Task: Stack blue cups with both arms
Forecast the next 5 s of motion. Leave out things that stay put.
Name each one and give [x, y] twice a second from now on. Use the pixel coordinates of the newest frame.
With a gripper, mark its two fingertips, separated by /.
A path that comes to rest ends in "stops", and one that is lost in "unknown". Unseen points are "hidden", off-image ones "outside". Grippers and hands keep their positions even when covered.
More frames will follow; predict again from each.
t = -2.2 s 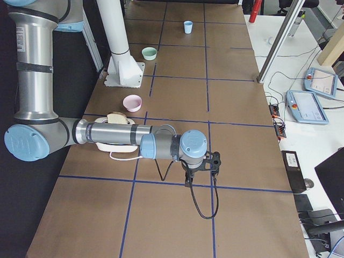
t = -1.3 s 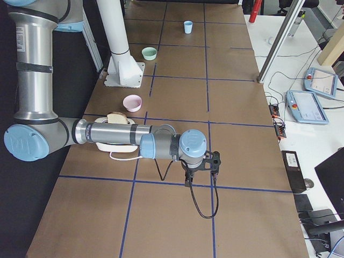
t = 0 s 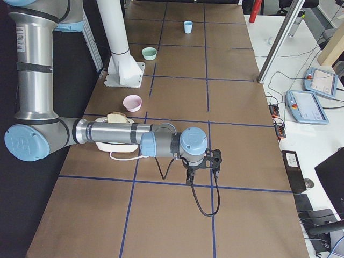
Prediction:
light blue cup: [188, 27] [188, 27] [188, 27] [188, 27] [188, 27] [189, 27] [191, 28] [195, 33] [192, 47] [188, 62] [185, 73]
robot's left gripper: [194, 1]/[194, 5] [191, 13]/[192, 17] [188, 19]/[188, 23] [186, 22]/[186, 26] [185, 24]/[185, 27] [186, 26]/[186, 27] [190, 26]/[190, 26] [192, 33]/[192, 33] [182, 53]/[182, 53] [181, 69]/[181, 69] [182, 72]/[182, 72]
robot's right gripper: [193, 160]/[190, 180] [193, 160]/[191, 180] [192, 160]/[190, 179] [192, 159]/[190, 179] [192, 159]/[190, 178] [192, 158]/[190, 178] [193, 157]/[191, 177] [194, 154]/[193, 173] stops

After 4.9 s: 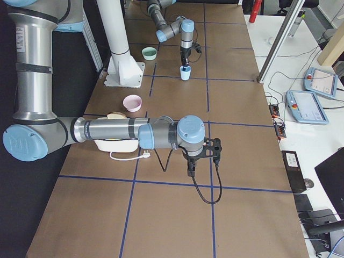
robot's left gripper: [182, 72]/[182, 72] [182, 72]/[182, 72] [183, 71]/[183, 72] [182, 67]/[185, 73] [182, 66]/[185, 72] [184, 60]/[187, 66] [184, 47]/[187, 53] [184, 33]/[186, 39] [184, 29]/[186, 35] stops
robot's right gripper: [193, 152]/[192, 171] [194, 152]/[192, 171] [194, 152]/[192, 171] [194, 152]/[192, 171] [193, 152]/[192, 172] [194, 152]/[192, 172] [194, 149]/[193, 168] [192, 136]/[192, 154] [190, 138]/[189, 154] [188, 143]/[187, 158] [187, 145]/[186, 158]

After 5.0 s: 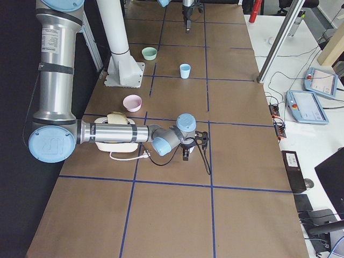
light blue cup: [188, 146] [194, 132] [200, 118] [200, 102] [195, 83] [190, 65] [188, 62] [187, 60] [185, 60] [185, 63] [185, 66]
robot's left gripper: [184, 29]/[186, 35] [184, 29]/[186, 35] [186, 25]/[187, 31] [189, 17]/[188, 24] [195, 8]/[192, 14] [197, 4]/[194, 10] stops
robot's right gripper: [187, 145]/[186, 158] [188, 148]/[188, 151] [195, 134]/[195, 134] [206, 93]/[206, 93] [197, 71]/[197, 71] [188, 68]/[188, 68] [186, 63]/[186, 63] [185, 63]/[185, 63] [184, 63]/[184, 63] [184, 62]/[184, 63] [184, 59]/[183, 65]

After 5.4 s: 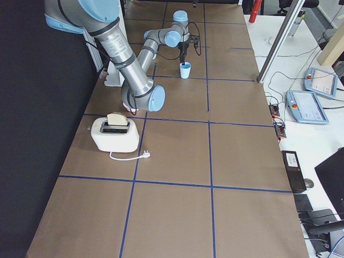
robot's left gripper: [196, 3]/[193, 9] [197, 1]/[194, 8] outside/[195, 2] outside/[193, 0] outside/[192, 1] outside/[190, 2] outside/[189, 2] outside stops
robot's right gripper: [185, 56]/[183, 65] [188, 56]/[186, 65] [196, 64]/[196, 75] [201, 87]/[204, 99] [197, 129]/[201, 145] [190, 151]/[193, 170] [189, 159]/[190, 179] [189, 166]/[190, 185] stops

